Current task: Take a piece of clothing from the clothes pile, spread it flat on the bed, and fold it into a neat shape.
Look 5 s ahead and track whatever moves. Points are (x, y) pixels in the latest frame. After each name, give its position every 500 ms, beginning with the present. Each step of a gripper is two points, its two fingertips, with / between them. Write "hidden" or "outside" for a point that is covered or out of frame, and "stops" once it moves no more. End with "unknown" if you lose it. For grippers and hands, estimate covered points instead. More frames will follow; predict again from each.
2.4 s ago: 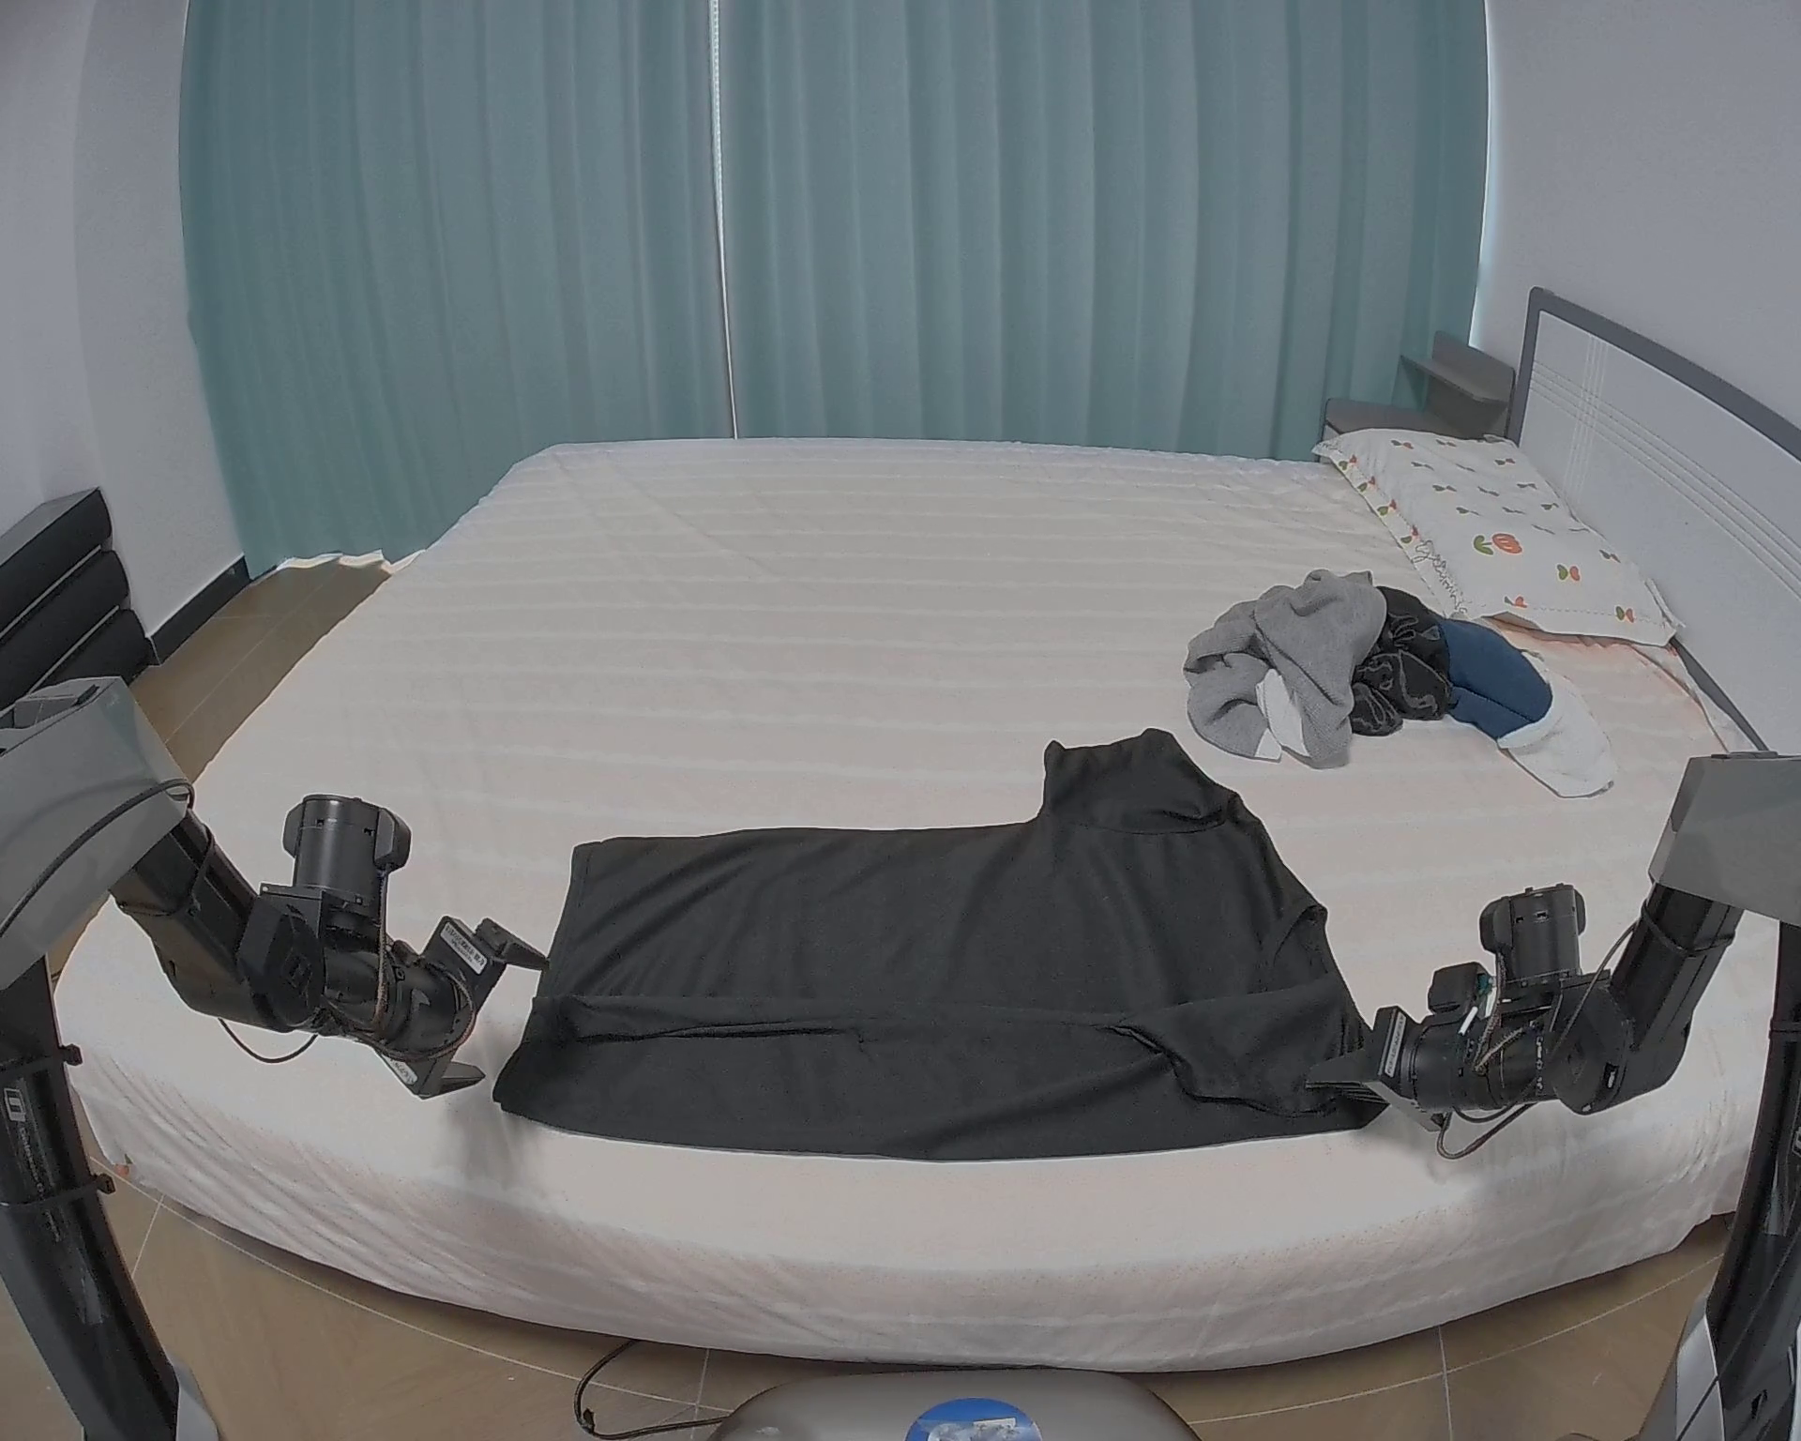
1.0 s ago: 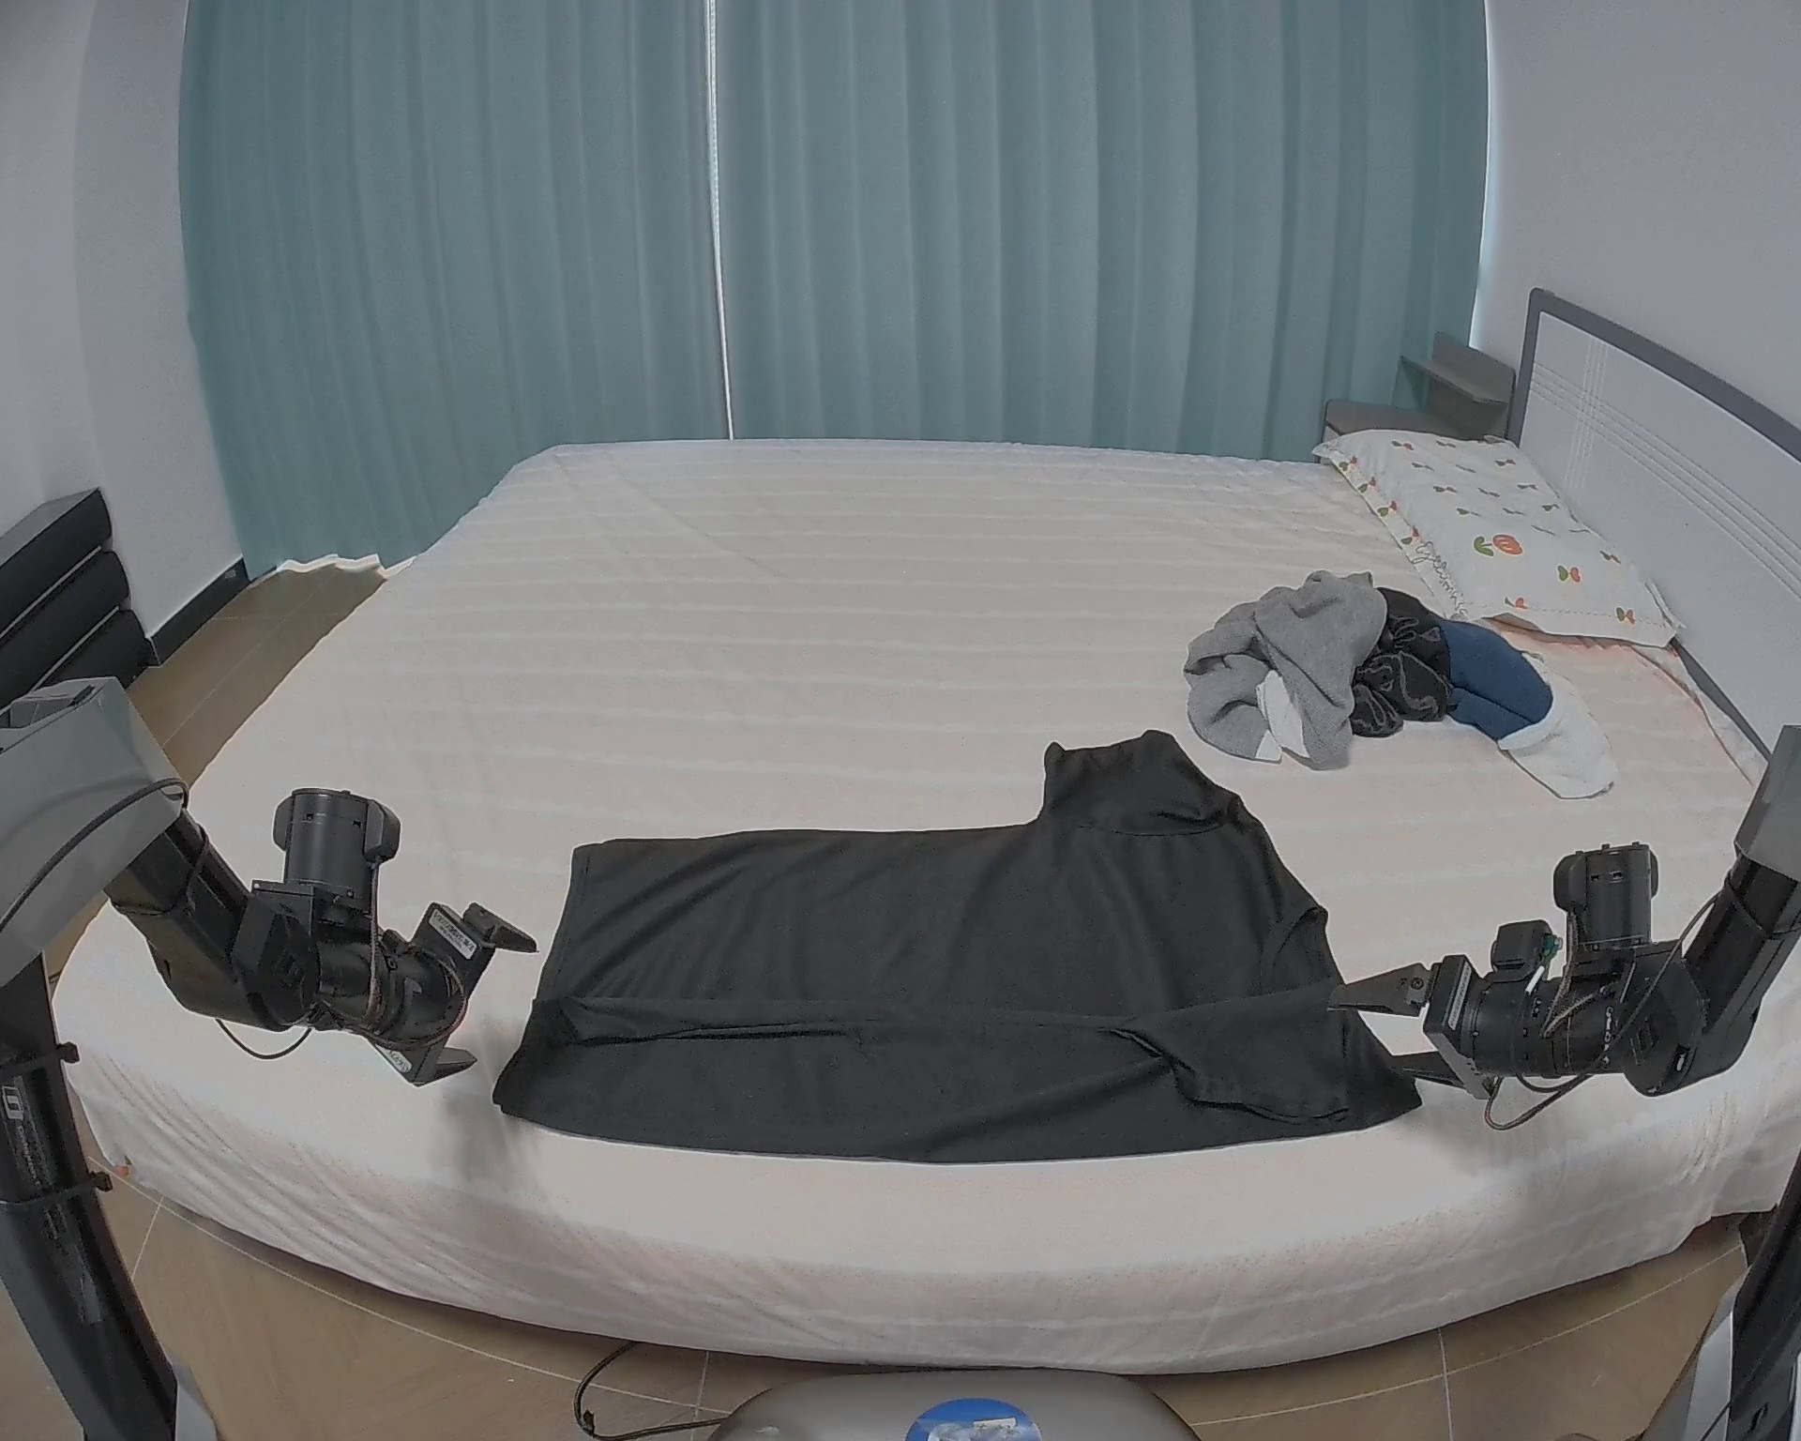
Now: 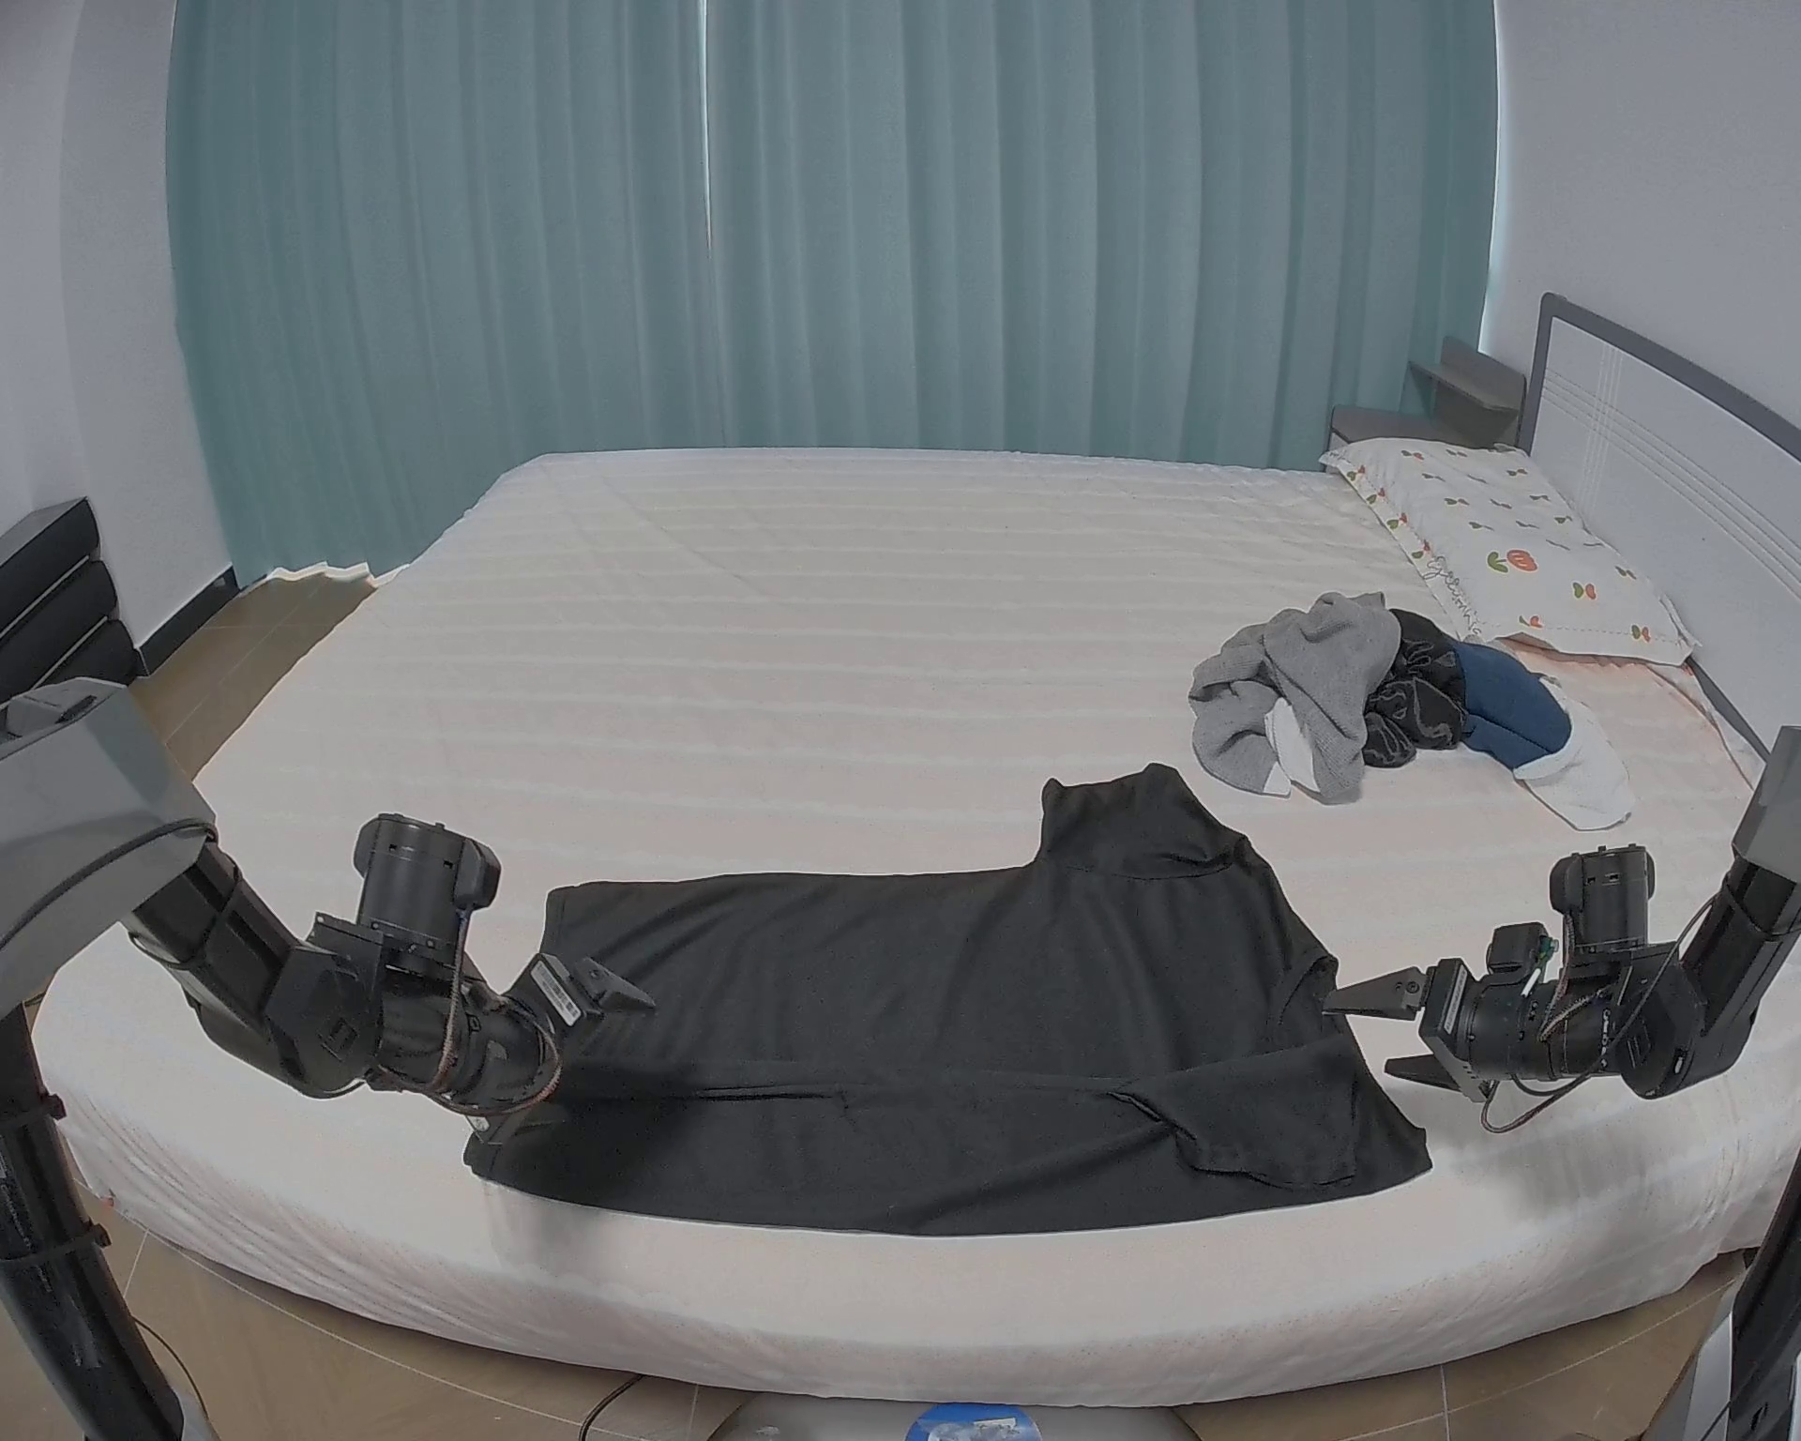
robot's left gripper: (570, 1117)/(655, 1019) (557, 1087)/(646, 1001) (511, 1004)/(573, 901) (513, 1020)/(575, 917) (515, 1034)/(581, 936) (530, 1029)/(570, 983) (538, 1030)/(543, 1025) (522, 1010)/(527, 1005) stops
robot's right gripper: (1332, 992)/(1391, 1054) (1329, 997)/(1388, 1057) (1324, 1006)/(1384, 1065) (1323, 1010)/(1383, 1069) (1322, 1012)/(1383, 1071) (1323, 1009)/(1383, 1068) (1327, 995)/(1386, 1055) (1301, 949)/(1363, 1001) (1280, 990)/(1350, 1012) (1276, 1018)/(1347, 1034) (1317, 1035)/(1321, 1036)

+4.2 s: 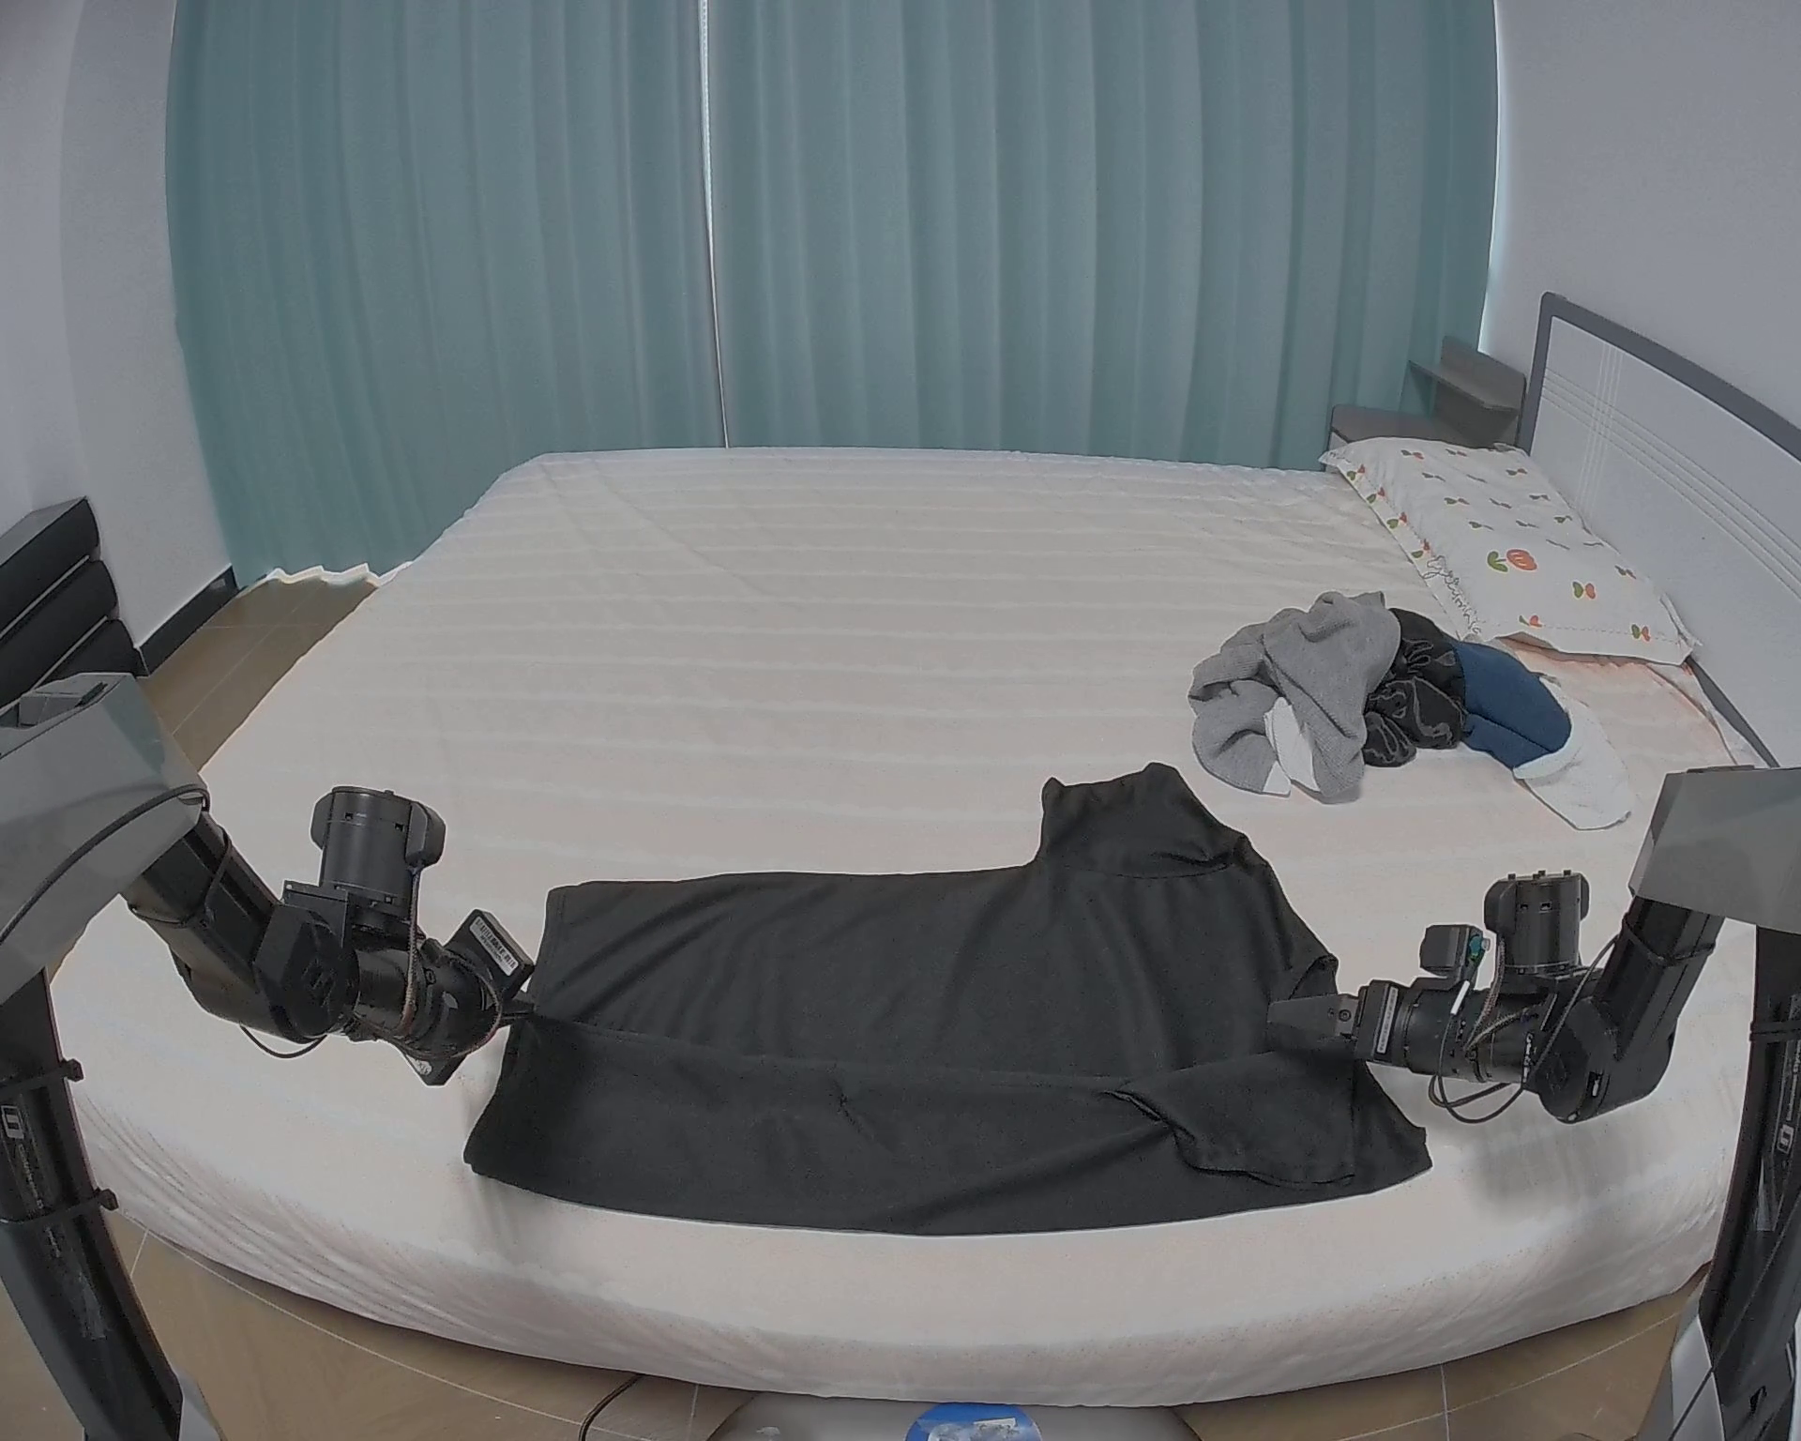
robot's left gripper: (523, 1011)/(528, 1005) (523, 1011)/(528, 1005) (520, 1019)/(524, 1014) (494, 1028)/(499, 1023) (457, 1026)/(462, 1020) (434, 1066)/(439, 1060) (426, 1110)/(431, 1105) (426, 1136)/(431, 1131) (436, 1073)/(441, 1068) (467, 1066)/(472, 1061) (493, 1064)/(498, 1059)
robot's right gripper: (1275, 1005)/(1345, 1023) (1288, 1027)/(1339, 1038) (1324, 1023)/(1328, 1024) (1369, 1006)/(1373, 1007) (1396, 1010)/(1399, 1011) (1411, 1026)/(1415, 1026) (1424, 1036)/(1427, 1037) (1428, 1040)/(1431, 1040) (1410, 1000)/(1413, 1001) (1375, 991)/(1379, 992) (1342, 994)/(1346, 995)

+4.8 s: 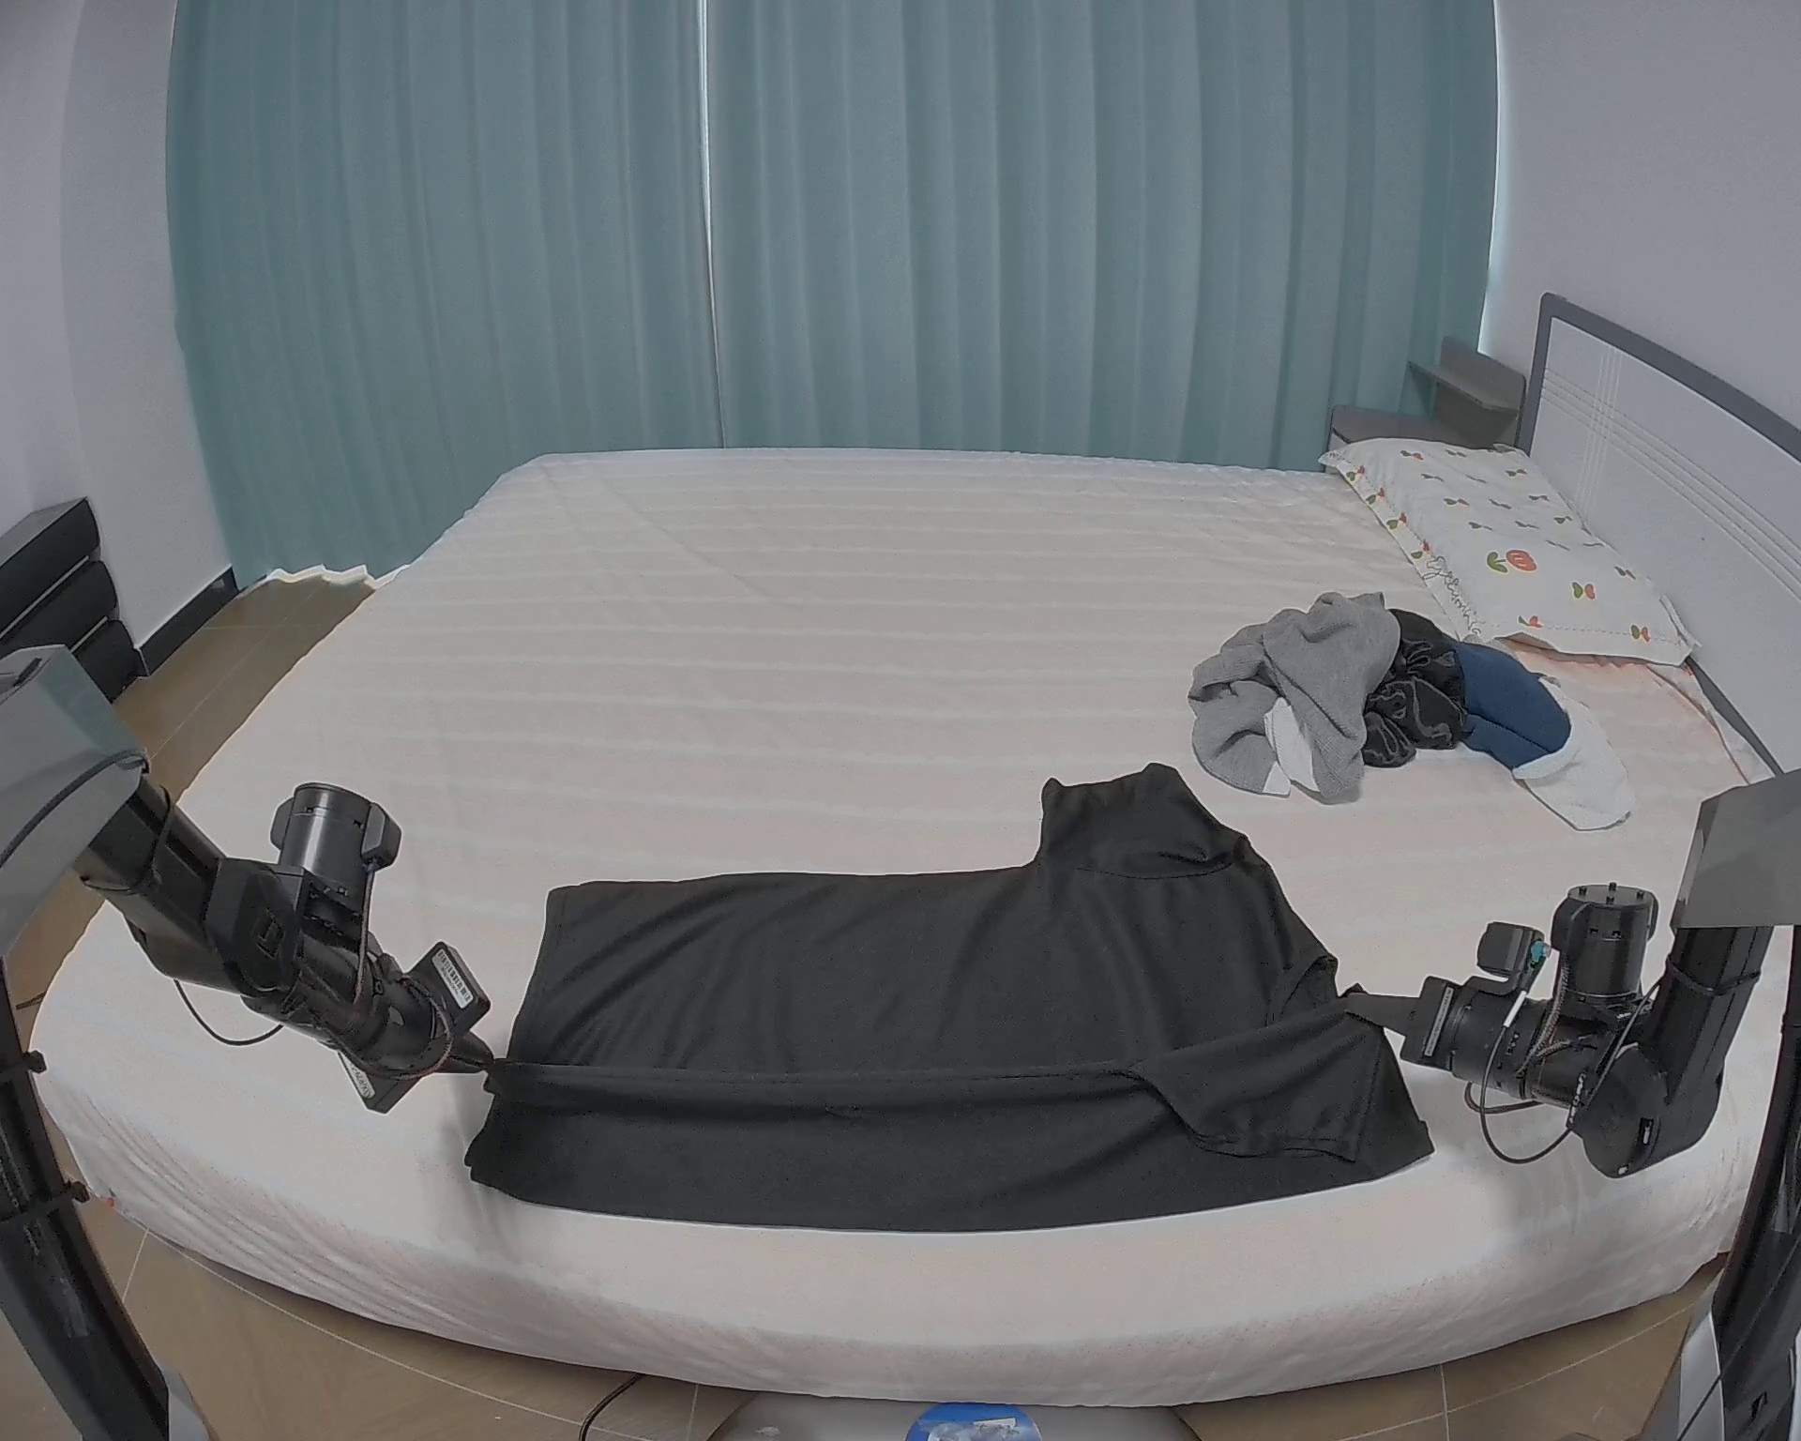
robot's left gripper: (484, 1063)/(489, 1058) (502, 1056)/(507, 1051) (479, 1086)/(548, 1017) (454, 1091)/(534, 1003) (460, 1099)/(529, 999) (460, 1065)/(527, 963) (500, 956)/(565, 858) (516, 909)/(577, 830) (521, 927)/(581, 849) (547, 926)/(597, 864) (550, 890)/(554, 886)
robot's right gripper: (1354, 988)/(1358, 989) (1332, 994)/(1336, 996) (1294, 983)/(1353, 1008) (1347, 918)/(1386, 988) (1383, 904)/(1407, 985) (1373, 922)/(1399, 1003) (1368, 930)/(1395, 1010) (1371, 938)/(1398, 1017) (1363, 954)/(1391, 1033) stops

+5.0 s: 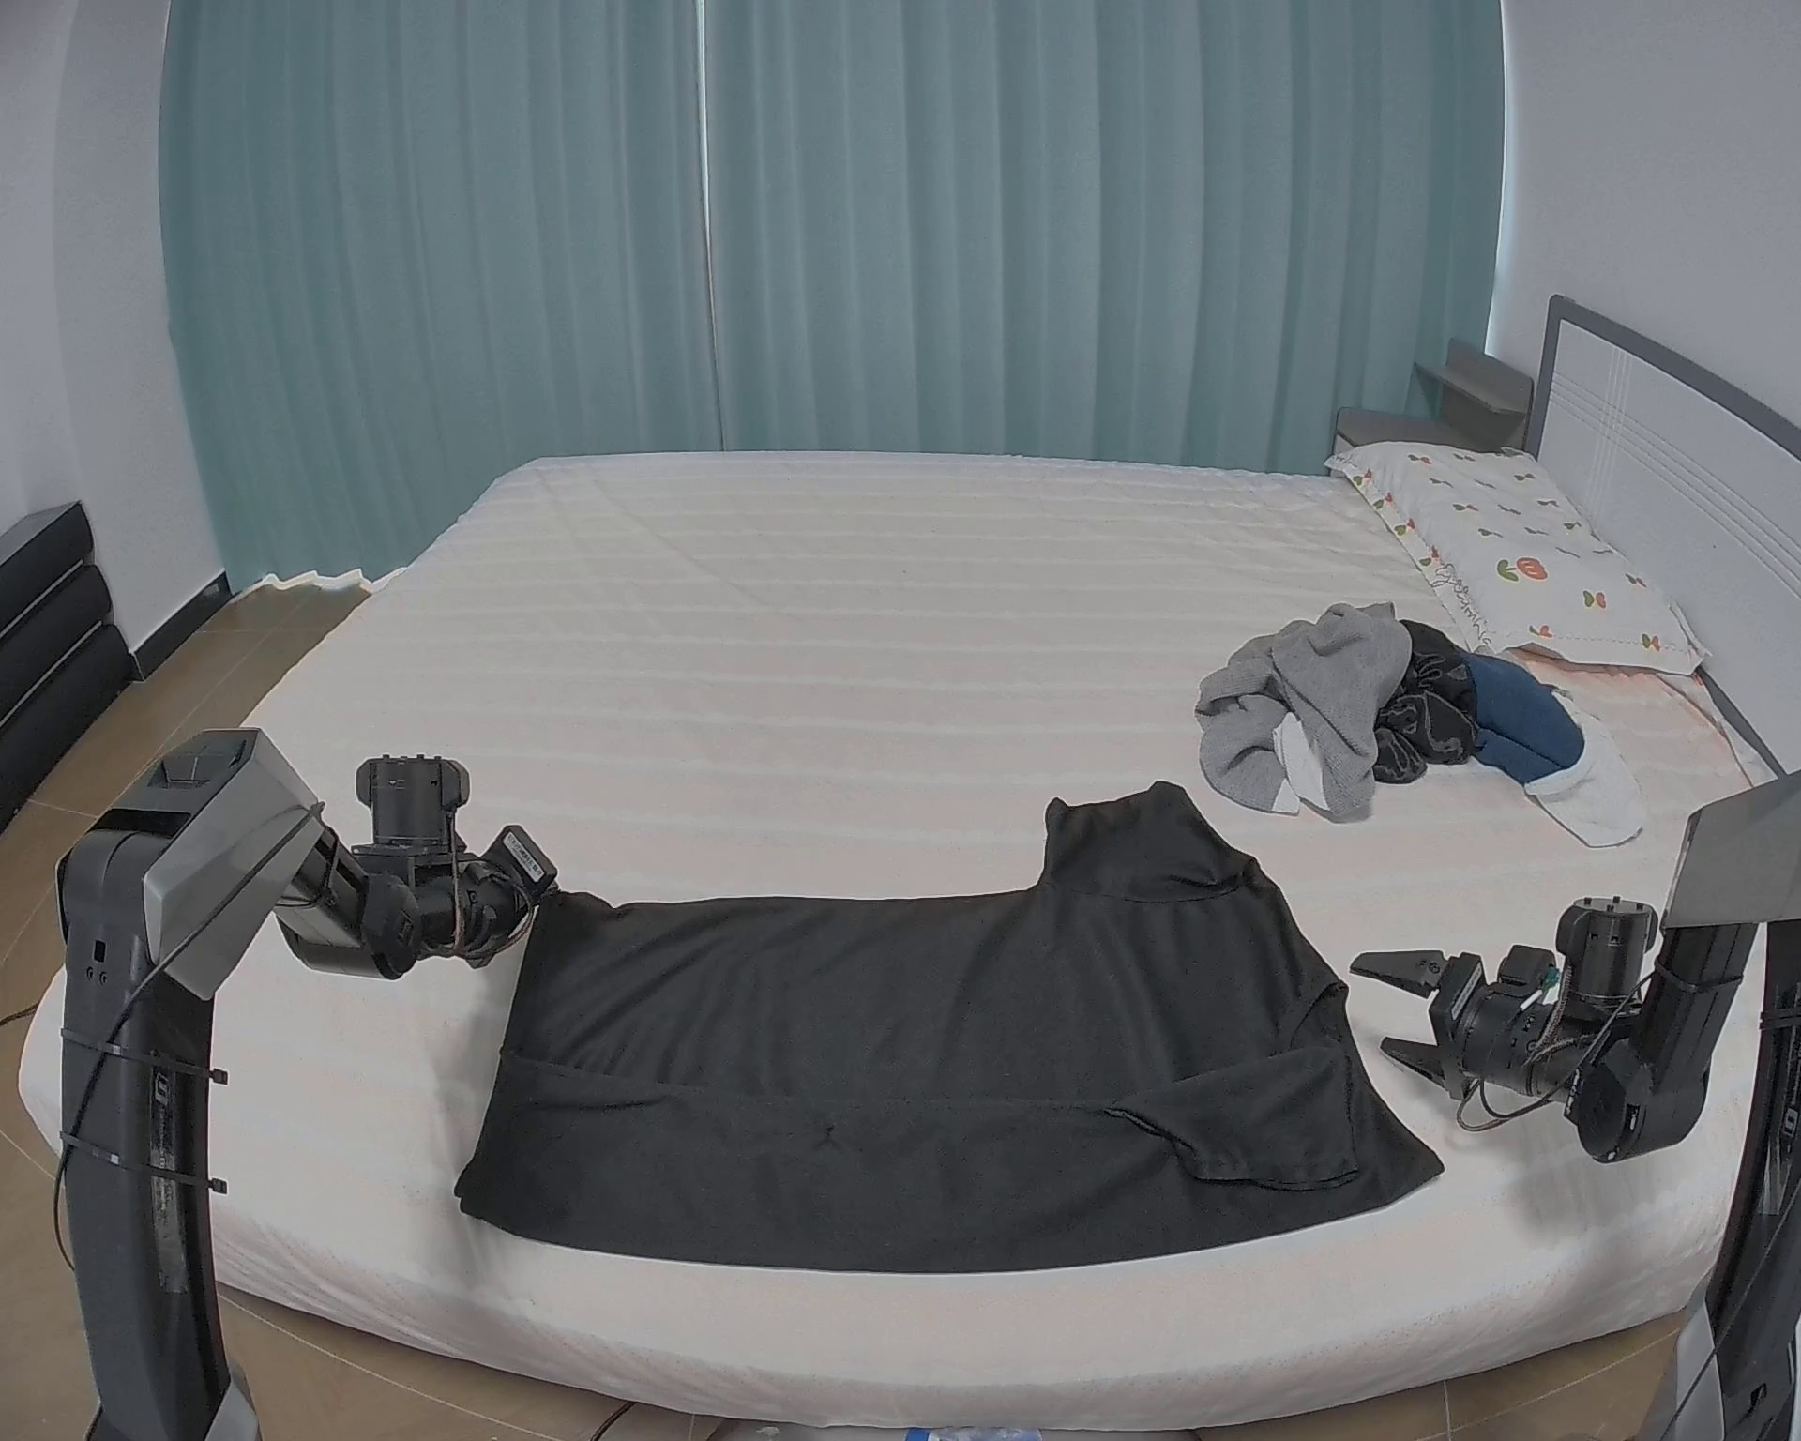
black T-shirt: (974, 1070) (973, 1069) (972, 1068) (971, 1067) (971, 1067) (966, 1063) (959, 1058) (956, 1058) (953, 1063) (948, 1086) (948, 1109)
robot's left gripper: (550, 890)/(554, 886) (534, 875)/(537, 870) (530, 878)/(534, 873) (532, 884)/(535, 880) (533, 885)/(536, 881) (524, 868)/(527, 863) (511, 853)/(514, 848) (506, 853)/(509, 848) (496, 880)/(500, 875) (478, 908)/(482, 903) (469, 978)/(474, 974)
robot's right gripper: (1363, 951)/(1390, 1029) (1354, 901)/(1388, 977) (1276, 807)/(1334, 876) (1191, 795)/(1274, 834) (1203, 822)/(1243, 838) (1239, 801)/(1243, 802) (1268, 771)/(1272, 774) (1282, 782)/(1286, 785) (1299, 816)/(1303, 818) (1326, 853)/(1330, 856) (1363, 921)/(1367, 923)

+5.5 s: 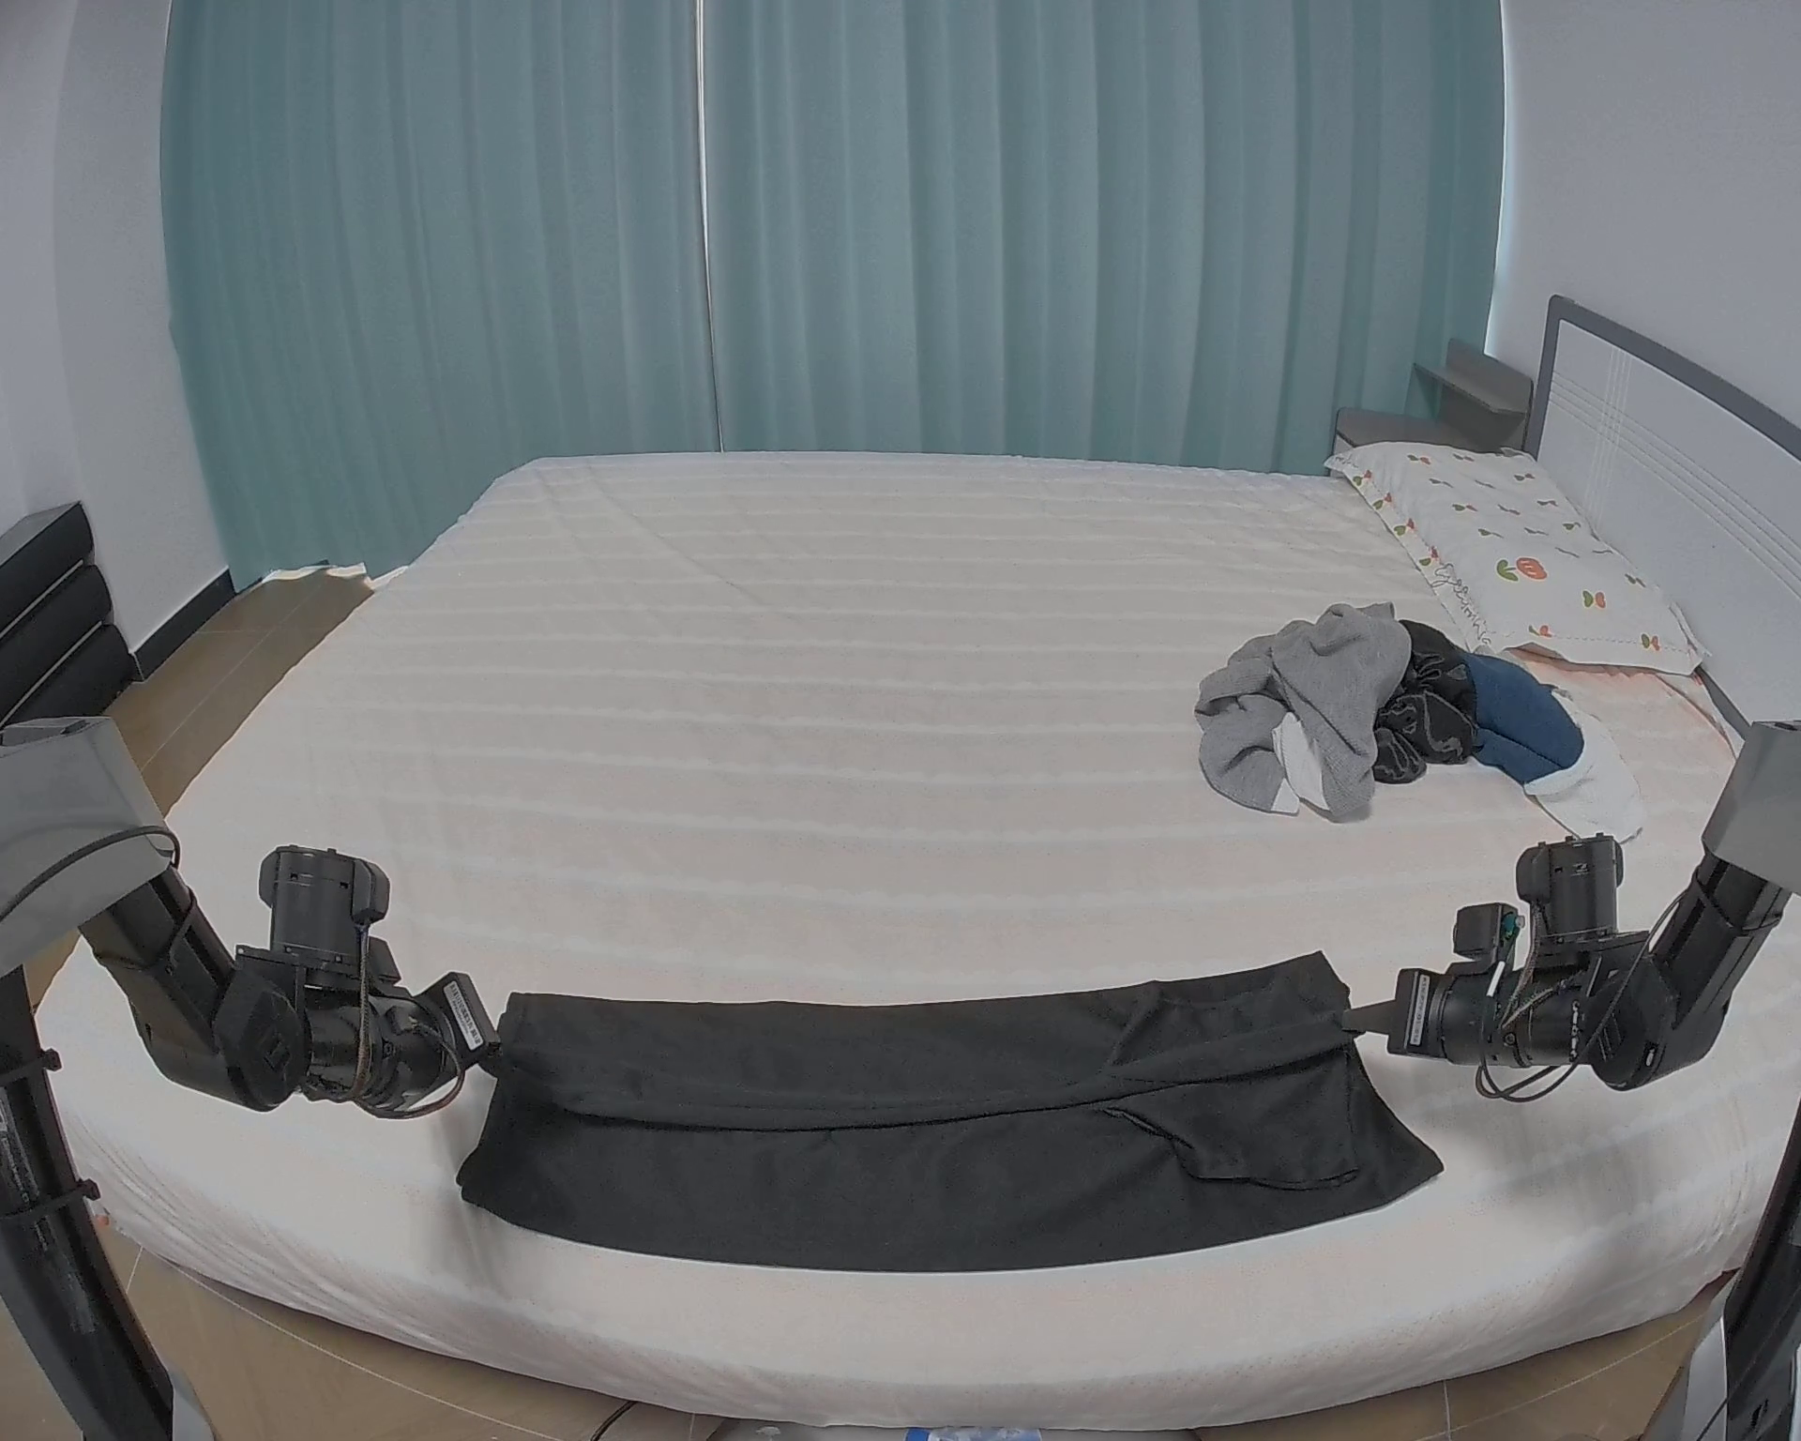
robot's left gripper: (495, 1056)/(500, 1052) (470, 1099)/(558, 1046) (480, 1095)/(557, 1013) stops
robot's right gripper: (1349, 1012)/(1353, 1013) (1306, 1021)/(1370, 1032) (1279, 925)/(1350, 972) (1248, 973)/(1314, 1014) (1288, 984)/(1291, 987) (1283, 928)/(1286, 930) (1259, 927)/(1305, 960) (1203, 866)/(1281, 913) (1085, 916)/(1191, 928) (1120, 960)/(1127, 960) (1094, 950)/(1100, 950)

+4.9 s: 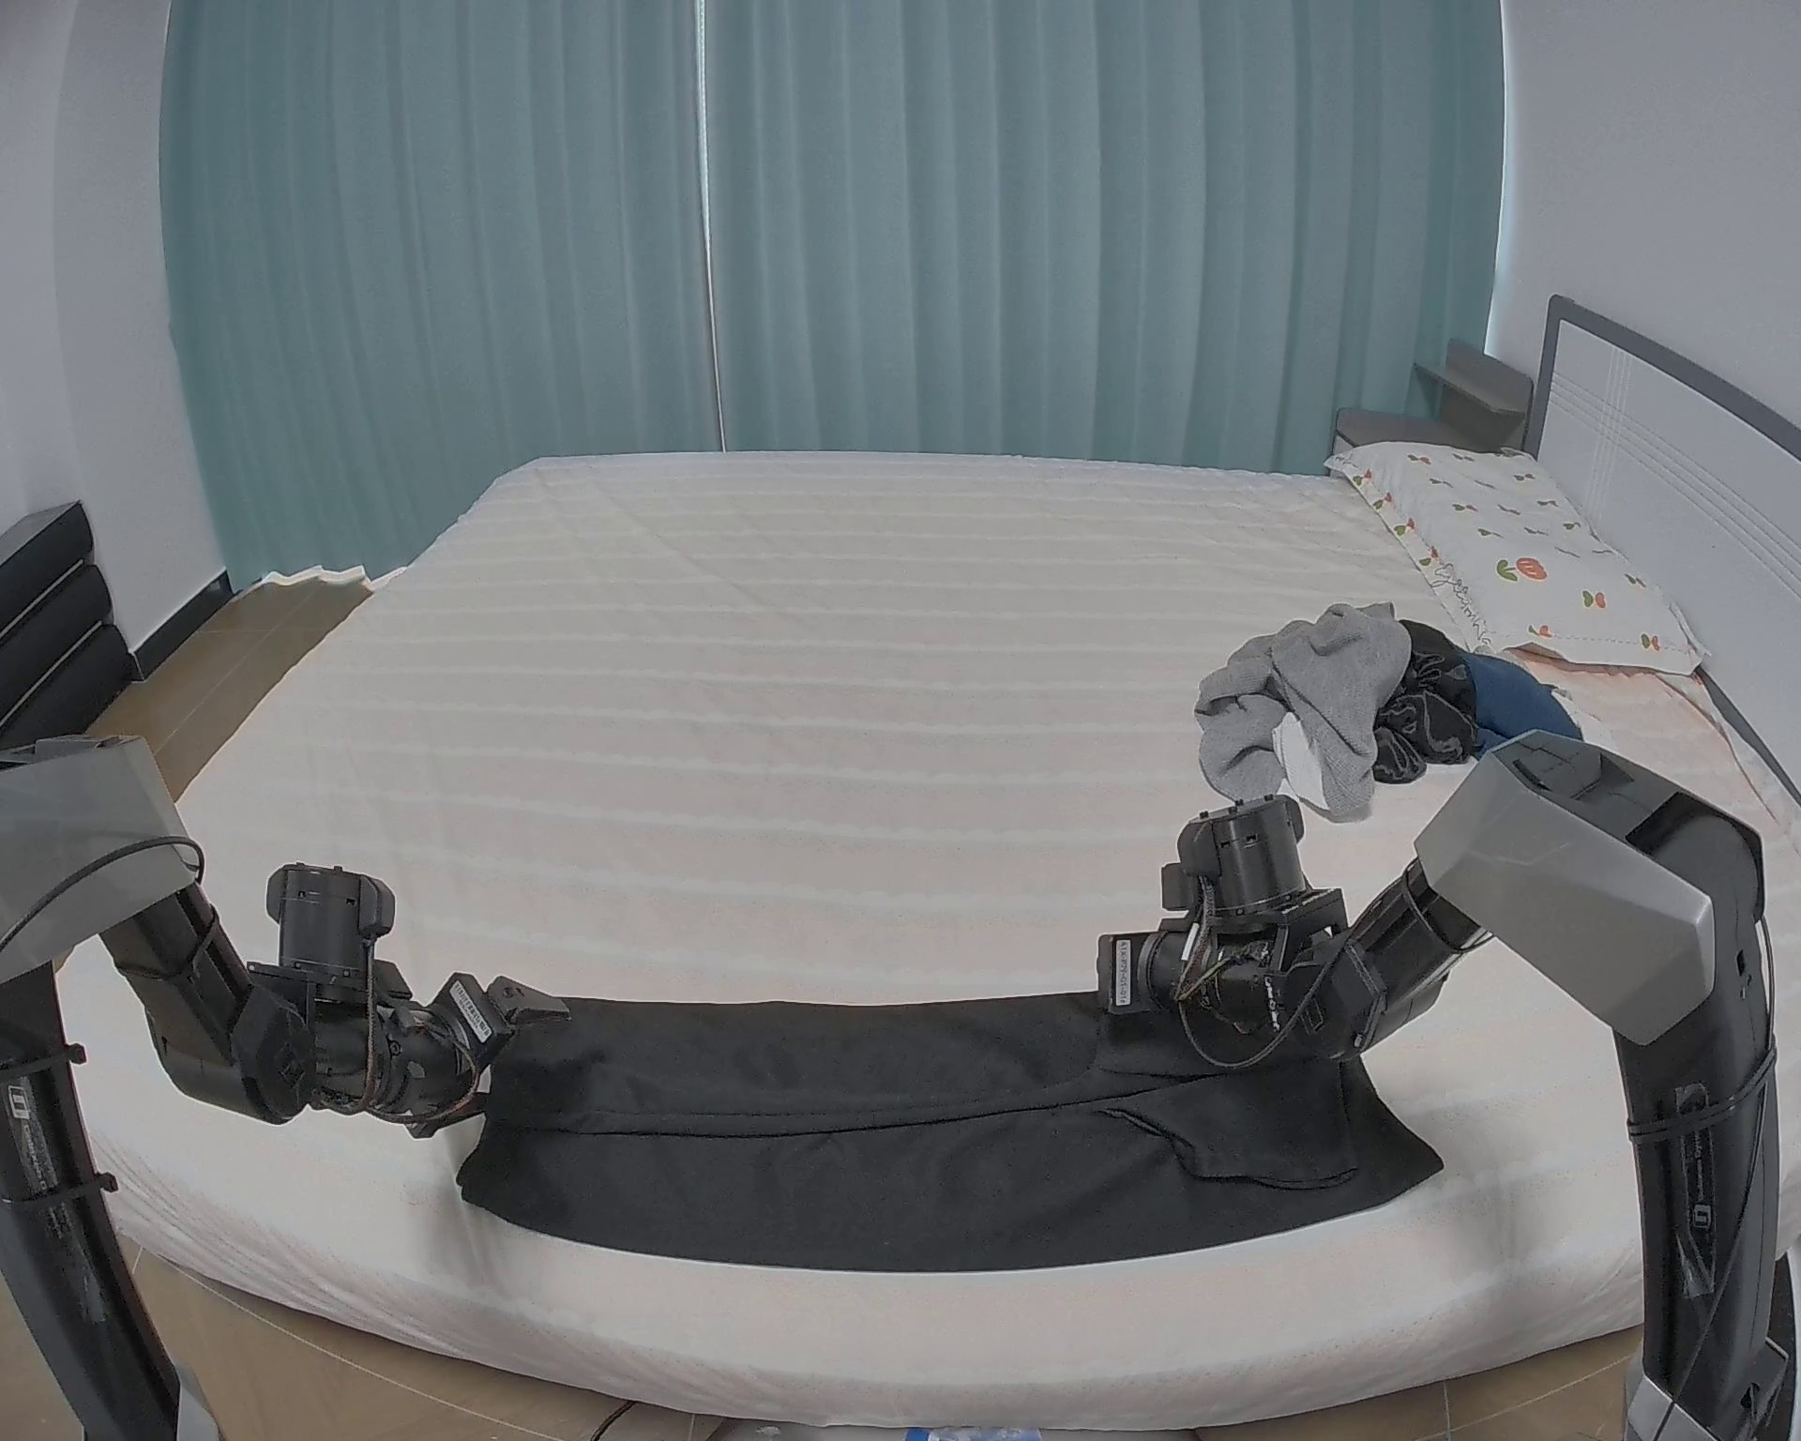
robot's left gripper: (490, 1099)/(561, 1014) (490, 1099)/(562, 1015) (490, 1099)/(561, 1014) (490, 1100)/(561, 1015) (490, 1100)/(561, 1016) (490, 1100)/(561, 1015) (477, 1115)/(551, 1033) (505, 1068)/(509, 1063) (498, 1003)/(501, 998) (497, 986)/(500, 981) (495, 961)/(498, 955)
robot's right gripper: (1102, 949)/(1108, 949) (1049, 940)/(1132, 936) (1152, 903)/(1245, 926) (1194, 916)/(1276, 942) (1245, 933)/(1250, 935) (1223, 917)/(1285, 941) (1258, 887)/(1324, 968) (1275, 932)/(1341, 1021) (1262, 953)/(1334, 1040) (1258, 953)/(1332, 1037) (1293, 941)/(1364, 1025)

